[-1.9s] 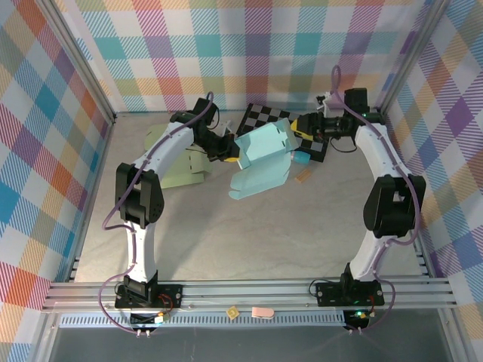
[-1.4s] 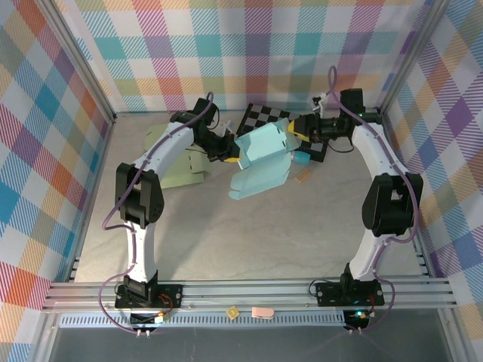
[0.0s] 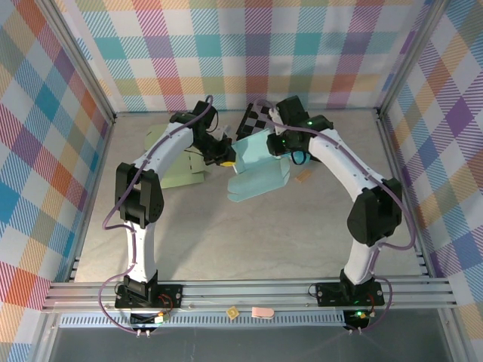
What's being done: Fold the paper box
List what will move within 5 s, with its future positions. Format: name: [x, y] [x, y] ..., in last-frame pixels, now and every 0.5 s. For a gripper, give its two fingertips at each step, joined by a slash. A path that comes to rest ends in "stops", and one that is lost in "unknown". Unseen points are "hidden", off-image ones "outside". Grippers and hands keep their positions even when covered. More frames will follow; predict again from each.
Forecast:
light blue paper box: [260, 164] [261, 164] [261, 164] [260, 165] [260, 168] [262, 170] [262, 180] [261, 189] stops
robot's left gripper: [235, 164]/[236, 164] [235, 164]/[235, 164] [236, 164]/[236, 164] [236, 165]/[236, 165] [236, 164]/[237, 164] [239, 169]/[241, 168] [239, 191]/[242, 190] [241, 188]/[243, 188] [238, 187]/[243, 186] [239, 181]/[244, 180] [237, 182]/[242, 181]
robot's right gripper: [271, 148]/[277, 146] [276, 145]/[279, 144] [276, 140]/[277, 139] [271, 144]/[284, 139] [281, 150]/[282, 149] [281, 155]/[283, 155] [282, 182]/[283, 182] stops

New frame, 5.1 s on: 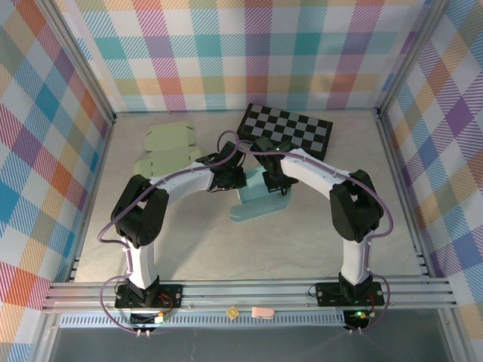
robot's left gripper: [237, 183]/[242, 182] [238, 182]/[239, 182] [236, 185]/[240, 185] [238, 185]/[239, 185] [234, 186]/[241, 186] [238, 173]/[249, 171] [234, 193]/[240, 190] [234, 195]/[238, 193] [237, 196]/[239, 194] [241, 196]/[241, 196] [241, 197]/[241, 197]
robot's right gripper: [281, 185]/[283, 185] [281, 186]/[283, 186] [281, 186]/[283, 186] [281, 187]/[282, 187] [282, 187]/[283, 187] [282, 189]/[283, 188] [282, 193]/[283, 193] stops

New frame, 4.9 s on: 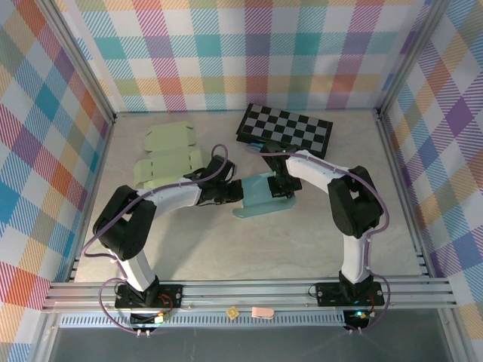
robot's left gripper: [241, 196]/[241, 196] [233, 200]/[243, 197] [238, 200]/[243, 197] [238, 204]/[242, 203] [241, 204]/[241, 204] [235, 205]/[240, 204] [235, 205]/[240, 205] [230, 203]/[242, 203] [211, 140]/[241, 134] [198, 158]/[227, 152] [205, 173]/[230, 169]
robot's right gripper: [283, 195]/[284, 194] [282, 195]/[283, 195] [282, 196]/[283, 195] [281, 196]/[283, 196] [282, 196]/[283, 195] [281, 197]/[282, 197] [281, 196]/[282, 196] [281, 198]/[282, 198] [277, 217]/[278, 217] [271, 218]/[271, 219] [259, 211]/[261, 221]

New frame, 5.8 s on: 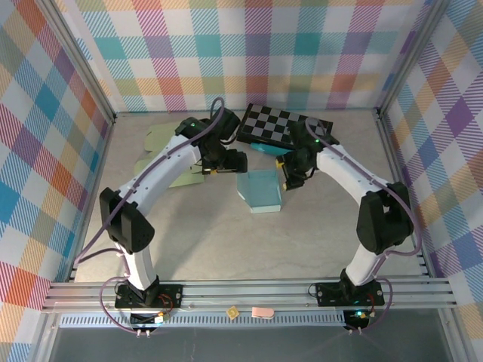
robot's left gripper: [217, 171]/[239, 170] [229, 170]/[238, 171] [234, 165]/[235, 165] [241, 162]/[241, 162] [253, 168]/[253, 168] [256, 156]/[256, 156] [260, 161]/[260, 161] [255, 141]/[263, 155] [209, 164]/[223, 168] [218, 180]/[232, 183] [226, 183]/[234, 185]
robot's right gripper: [279, 169]/[285, 185] [282, 171]/[292, 180] [285, 167]/[296, 174] [288, 165]/[299, 171] [288, 171]/[300, 176] [288, 182]/[300, 184] [284, 178]/[298, 177] [284, 173]/[300, 173] [280, 171]/[294, 167] [277, 172]/[289, 168] [278, 172]/[286, 169]

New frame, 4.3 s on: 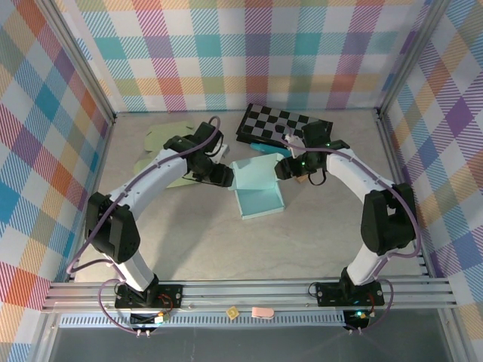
light blue paper box: [257, 186] [256, 186] [256, 186] [257, 185] [255, 185] [251, 184] [249, 184] [250, 180] [251, 173] [252, 169] [251, 167]
robot's left gripper: [214, 180]/[228, 183] [225, 183]/[236, 186] [228, 182]/[233, 184] [232, 177]/[233, 177] [228, 172]/[228, 173] [226, 170]/[226, 170] [226, 170]/[226, 170] [228, 169]/[228, 169] [230, 162]/[230, 162] stops
robot's right gripper: [278, 173]/[290, 169] [277, 172]/[287, 169] [278, 171]/[284, 170] [280, 175]/[289, 172] [279, 168]/[289, 164] [274, 172]/[283, 167] [273, 176]/[278, 174] [271, 177]/[273, 176] [272, 167]/[272, 167] [269, 161]/[269, 161] [269, 162]/[270, 162]

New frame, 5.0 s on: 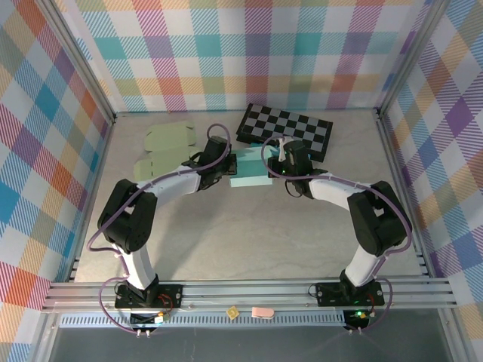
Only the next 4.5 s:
light blue paper box: [251, 167] [253, 170] [257, 176] [260, 178] stops
robot's left gripper: [232, 162]/[232, 162] [234, 166]/[234, 166] [240, 171]/[240, 171] [241, 172]/[241, 172] [242, 173]/[243, 173] [243, 174]/[243, 174] [243, 174]/[243, 174] [241, 174]/[244, 175] [237, 177]/[252, 178] [218, 172]/[234, 169]
robot's right gripper: [269, 162]/[270, 162] [269, 167]/[272, 167] [268, 173]/[280, 174] [273, 176]/[288, 180] [271, 153]/[277, 168] [267, 162]/[267, 176] [264, 164]/[264, 170] [264, 166]/[264, 167] [263, 166]/[263, 166] [261, 171]/[261, 171]

